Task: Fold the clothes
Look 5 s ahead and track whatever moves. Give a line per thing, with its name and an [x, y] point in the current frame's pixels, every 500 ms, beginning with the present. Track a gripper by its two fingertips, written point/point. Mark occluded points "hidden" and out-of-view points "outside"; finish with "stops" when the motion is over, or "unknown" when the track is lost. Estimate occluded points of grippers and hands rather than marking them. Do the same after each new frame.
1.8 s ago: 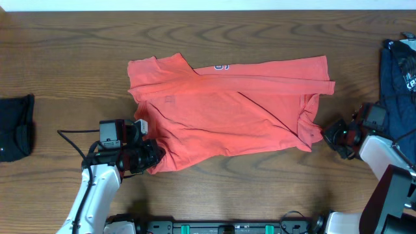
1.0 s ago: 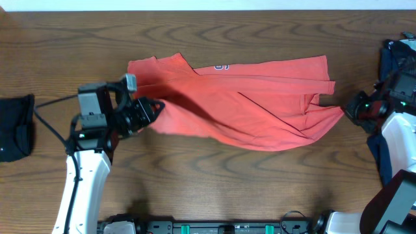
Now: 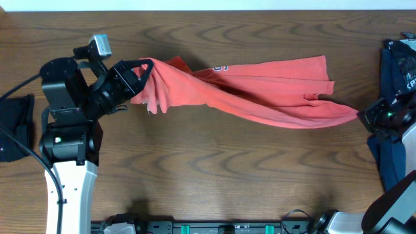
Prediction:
red t-shirt: [239, 89] [240, 98] [244, 104] [243, 107] stops
robot's left gripper: [151, 63]/[151, 62] [150, 81]/[150, 81] [149, 87]/[150, 86] [147, 92]/[147, 92] [146, 92]/[147, 92] [146, 92]/[147, 92] [146, 92]/[147, 92] [146, 92]/[147, 92] [147, 94]/[147, 94] stops
robot's right gripper: [359, 113]/[359, 113] [355, 127]/[355, 127] [353, 148]/[353, 148] [355, 151]/[355, 151] [354, 135]/[367, 162] [327, 136]/[343, 159] [316, 141]/[336, 165] [308, 147]/[330, 167] [305, 144]/[327, 163] [309, 137]/[332, 156] [307, 149]/[329, 170]

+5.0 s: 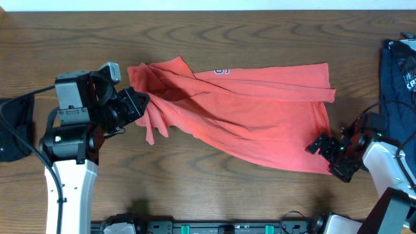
robot's right gripper: [307, 149]/[329, 170] [309, 134]/[330, 152] [317, 147]/[339, 171] [326, 154]/[343, 180] [316, 143]/[334, 166] [304, 147]/[318, 164] [318, 151]/[332, 172] [320, 153]/[332, 170] [315, 156]/[324, 166] [315, 162]/[321, 170] [321, 167]/[321, 167]

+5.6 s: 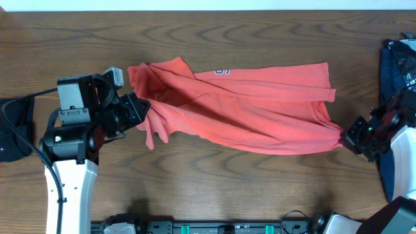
red t-shirt: [238, 107] [235, 106] [233, 105] [230, 104] [226, 97] [225, 95] stops
robot's left gripper: [148, 104]/[148, 104] [140, 110]/[140, 110] [138, 110]/[139, 110] [132, 107]/[133, 107] [132, 91]/[132, 91] [132, 78]/[132, 77] [137, 75]/[138, 75] [138, 75]/[139, 74] [137, 81]/[150, 73] [152, 85]/[165, 80] [145, 90]/[160, 86]
robot's right gripper: [341, 140]/[341, 140] [353, 122]/[353, 122] [350, 125]/[350, 125] [350, 125]/[350, 125] [347, 110]/[347, 110] [345, 94]/[345, 94] [337, 75]/[337, 75] [322, 71]/[322, 71] [303, 66]/[329, 78] [332, 47]/[360, 62] [326, 90]/[347, 105]

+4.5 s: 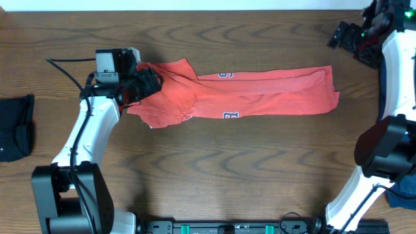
red t-shirt: [223, 94] [223, 94] [222, 94] [220, 94] [225, 95] [247, 97] [248, 95] [235, 97] [235, 99] stops
robot's left gripper: [151, 85]/[164, 79] [146, 89]/[160, 85] [145, 96]/[160, 91] stops
robot's right gripper: [330, 45]/[359, 59] [327, 88]/[350, 104] [316, 86]/[334, 98] [305, 98]/[308, 99] [318, 102]/[318, 102] [351, 92]/[351, 92] [327, 74]/[327, 74] [275, 88]/[275, 88] [245, 107]/[262, 104] [236, 112]/[261, 107] [231, 104]/[256, 98]

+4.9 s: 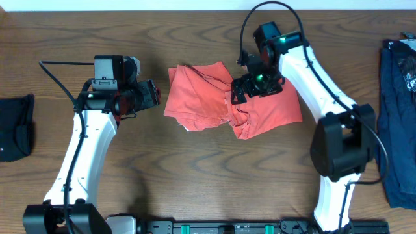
robot's left gripper: [143, 97]/[160, 92] [143, 97]/[160, 92] [143, 97]/[160, 92] [143, 97]/[160, 92] [143, 97]/[160, 92] [143, 98]/[160, 93] [143, 98]/[160, 93] [143, 99]/[160, 94] [143, 99]/[160, 94] [142, 100]/[160, 95] [153, 99]/[173, 93]
robot's right gripper: [232, 102]/[257, 96] [228, 112]/[243, 108] [234, 110]/[237, 110] [226, 112]/[241, 108] [230, 108]/[241, 106] [235, 103]/[235, 103] [235, 100]/[235, 100] [239, 82]/[239, 82] [245, 76]/[245, 76] [224, 84]/[249, 87] [253, 44]/[287, 46]

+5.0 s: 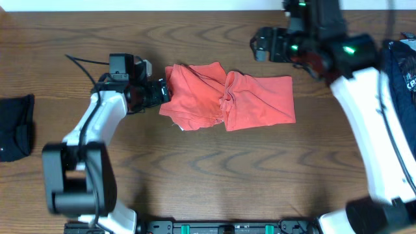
red t-shirt: [228, 98] [229, 98] [228, 98] [218, 96] [218, 97] [218, 98] [226, 99] [233, 99] [234, 99] stops
robot's left gripper: [153, 99]/[173, 93] [169, 92]/[182, 85] [190, 96]/[190, 95] [165, 89]/[165, 88] [171, 85]/[172, 85] [209, 93]/[209, 93] [222, 88]/[223, 88] [231, 91]/[232, 91] [228, 87]/[229, 87] [244, 101]/[247, 101] [246, 102]/[261, 103]
robot's right gripper: [253, 44]/[287, 46] [258, 55]/[293, 56] [257, 56]/[292, 56] [258, 58]/[293, 59] [258, 59]/[293, 59] [258, 64]/[293, 63] [259, 65]/[294, 64] [259, 69]/[294, 68] [263, 68]/[299, 67] stops

